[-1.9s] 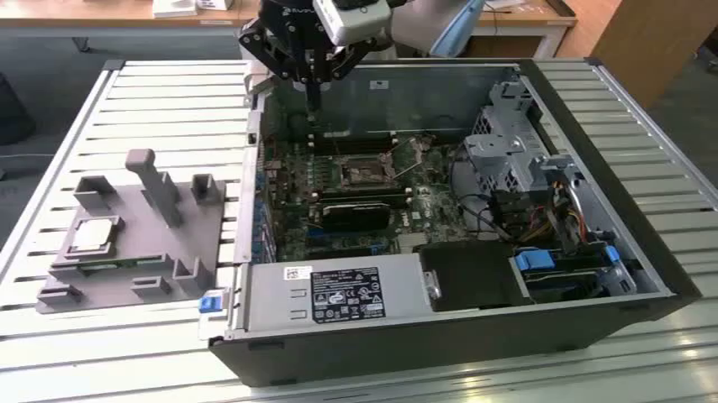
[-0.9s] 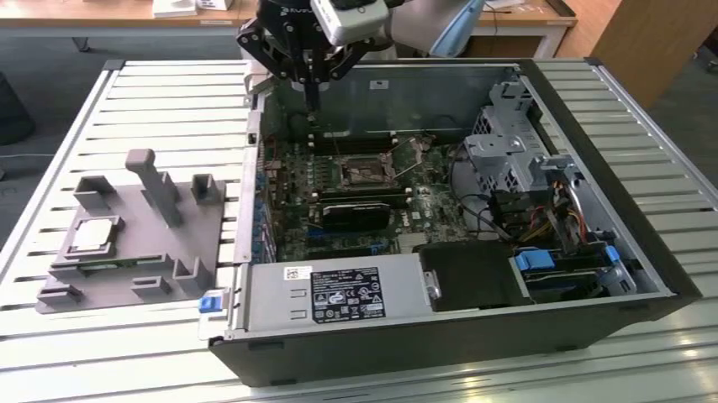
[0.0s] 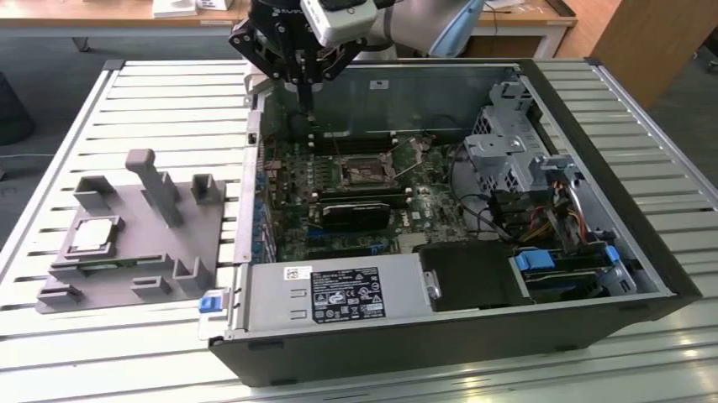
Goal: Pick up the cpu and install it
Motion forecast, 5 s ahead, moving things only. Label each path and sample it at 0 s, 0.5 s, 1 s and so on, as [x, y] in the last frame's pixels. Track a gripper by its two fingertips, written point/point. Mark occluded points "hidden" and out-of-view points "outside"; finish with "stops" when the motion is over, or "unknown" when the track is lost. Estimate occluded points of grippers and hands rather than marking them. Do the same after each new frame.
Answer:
gripper: [309, 132]/[308, 132] [307, 132]/[306, 132] [305, 133]/[305, 133] [305, 133]/[304, 133] [304, 134]/[303, 134] [302, 134]/[302, 134] [300, 135]/[299, 135] [298, 136]/[297, 136] [295, 137]/[294, 137] [290, 137]/[289, 137] [285, 138]/[284, 138]

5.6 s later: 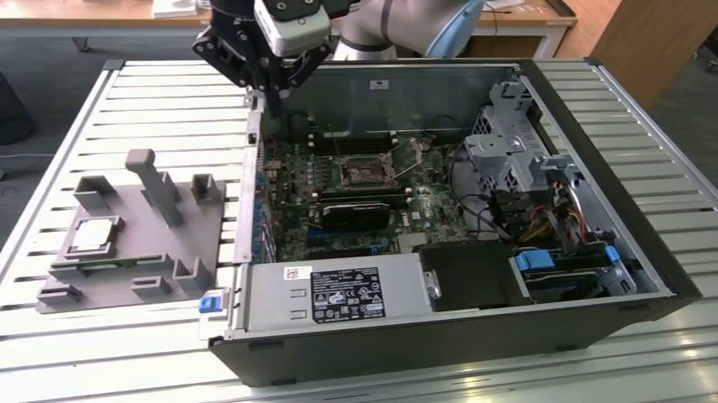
gripper: [279, 139]/[279, 139] [276, 139]/[275, 139] [272, 140]/[271, 140] [268, 140]/[267, 140] [263, 141]/[263, 141] [259, 142]/[258, 142] [254, 143]/[254, 143] [250, 143]/[250, 143] [246, 144]/[246, 144] [242, 145]/[242, 145] [239, 146]/[239, 146]

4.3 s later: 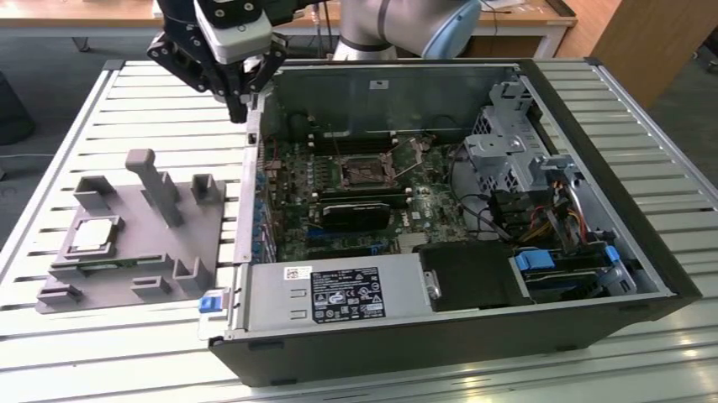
gripper: [244, 144]/[243, 144] [240, 145]/[240, 145] [238, 146]/[237, 146] [234, 147]/[234, 147] [229, 148]/[229, 148] [223, 148]/[222, 148] [217, 149]/[216, 149] [210, 150]/[210, 150] [206, 151]/[206, 151] [203, 152]/[203, 152] [200, 153]/[200, 153]

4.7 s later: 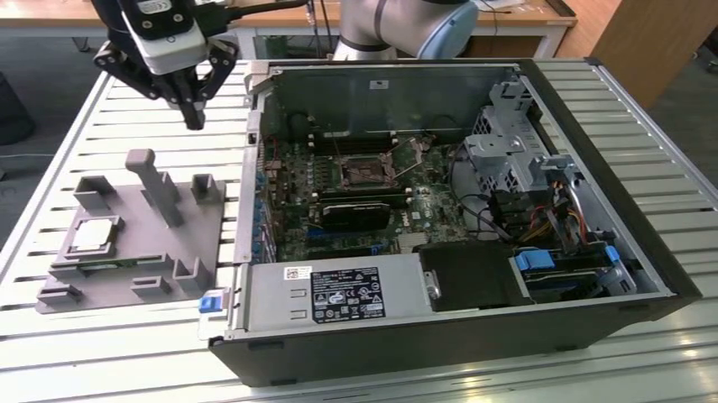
gripper: [202, 152]/[201, 152] [199, 153]/[198, 153] [196, 154]/[196, 154] [194, 155]/[193, 155] [191, 155]/[191, 155] [189, 156]/[189, 156] [187, 157]/[187, 157] [185, 157]/[184, 157] [182, 158]/[182, 158] stops

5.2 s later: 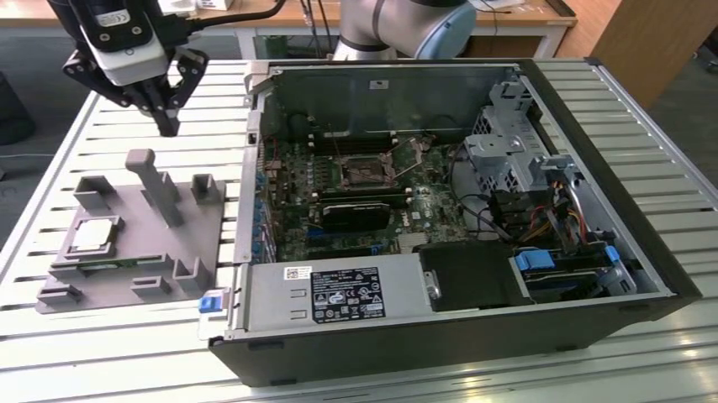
gripper: [177, 160]/[176, 160] [175, 161]/[174, 161] [173, 161]/[172, 161] [171, 162]/[170, 162] [168, 163]/[168, 163] [166, 164]/[166, 164] [164, 165]/[164, 165] [162, 165]/[162, 165] [161, 166]/[160, 166] stops

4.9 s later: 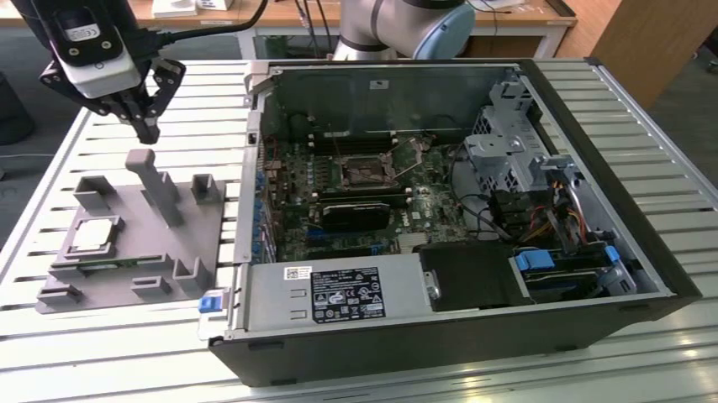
gripper: [157, 168]/[157, 168] [155, 168]/[155, 168] [153, 169]/[153, 169] [151, 170]/[151, 170] [149, 171]/[149, 171] [147, 171]/[147, 171] [146, 172]/[145, 172] [143, 172]/[143, 172] [141, 173]/[141, 173] [136, 173]/[136, 173] [130, 174]/[129, 174]

